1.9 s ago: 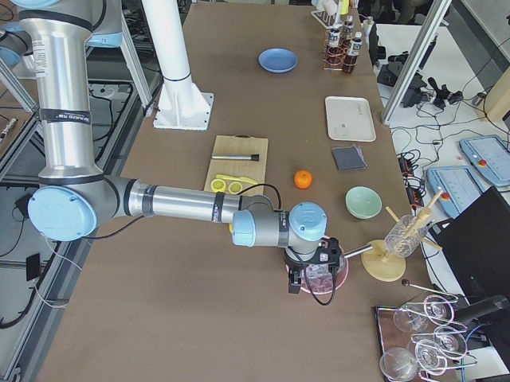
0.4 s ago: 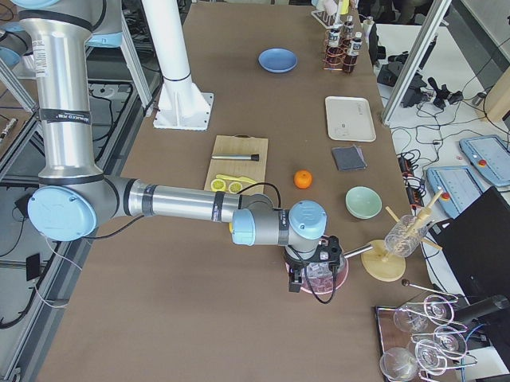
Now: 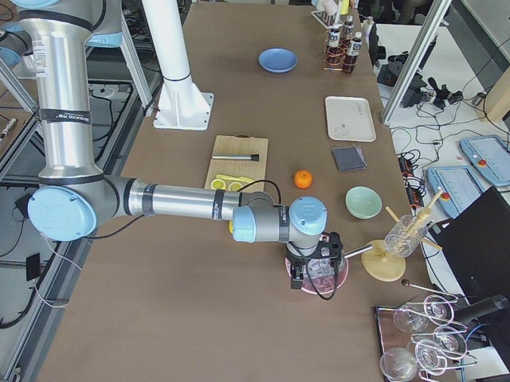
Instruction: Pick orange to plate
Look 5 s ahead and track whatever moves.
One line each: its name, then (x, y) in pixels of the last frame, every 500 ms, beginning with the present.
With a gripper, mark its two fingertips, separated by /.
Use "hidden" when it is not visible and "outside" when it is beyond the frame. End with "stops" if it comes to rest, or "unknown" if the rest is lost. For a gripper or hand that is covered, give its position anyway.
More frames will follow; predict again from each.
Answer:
blue plate: (278, 60) (278, 60) (278, 60) (278, 60) (278, 60) (278, 60) (281, 74) (285, 91) (289, 107) stops
robot's left gripper: outside outside outside/(291, 1) (289, 28)/(287, 33) (283, 46)/(281, 50) (281, 52)/(280, 54) (281, 54)/(281, 54) (290, 70)/(290, 70) (286, 96)/(286, 96) (288, 92)/(288, 94) (294, 51)/(293, 55)
robot's right gripper: (295, 254)/(294, 282) (301, 241)/(303, 269) (306, 223)/(311, 249) (304, 209)/(308, 232) (303, 208)/(307, 231) (303, 208)/(307, 231) (304, 207)/(308, 230) (304, 205)/(308, 228) (304, 204)/(308, 226) (303, 201)/(307, 224) (306, 185)/(310, 206)

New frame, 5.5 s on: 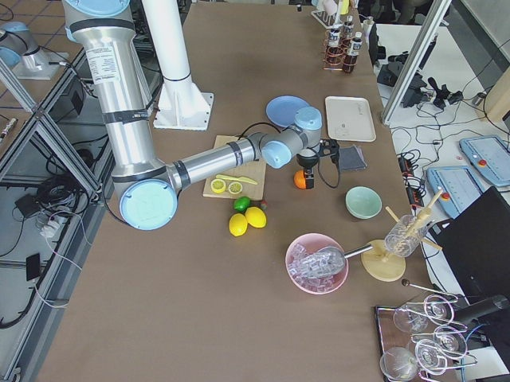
orange fruit: (303, 179) (303, 179) (303, 179) (303, 179) (302, 167) (300, 144) (298, 121) (292, 111) (288, 110) stops
robot's left gripper: (302, 9)/(299, 15) outside outside outside outside outside outside outside stops
robot's right gripper: (306, 170)/(309, 189) (302, 165)/(305, 183) (303, 168)/(306, 184) (303, 170)/(306, 186) (302, 172)/(304, 185) (306, 152)/(306, 164) (301, 117)/(299, 128) (294, 107)/(290, 116) (288, 108)/(285, 117) (289, 106)/(286, 116) (309, 107)/(306, 119)

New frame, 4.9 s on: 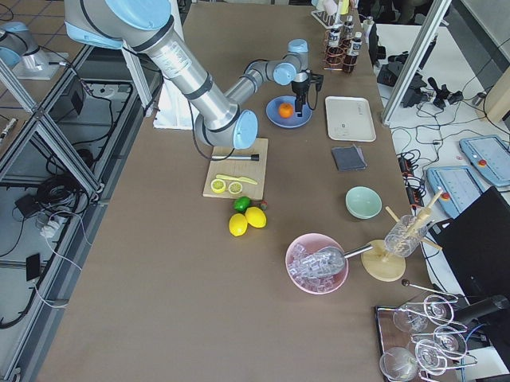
robot's right gripper: (303, 106)/(300, 117) (325, 123)/(326, 137) (320, 180)/(328, 199) (301, 236)/(307, 262) (287, 254)/(289, 282) (286, 254)/(288, 283) (286, 254)/(288, 283) (286, 254)/(288, 283) (287, 254)/(289, 283) (287, 252)/(289, 281) (289, 250)/(291, 279)

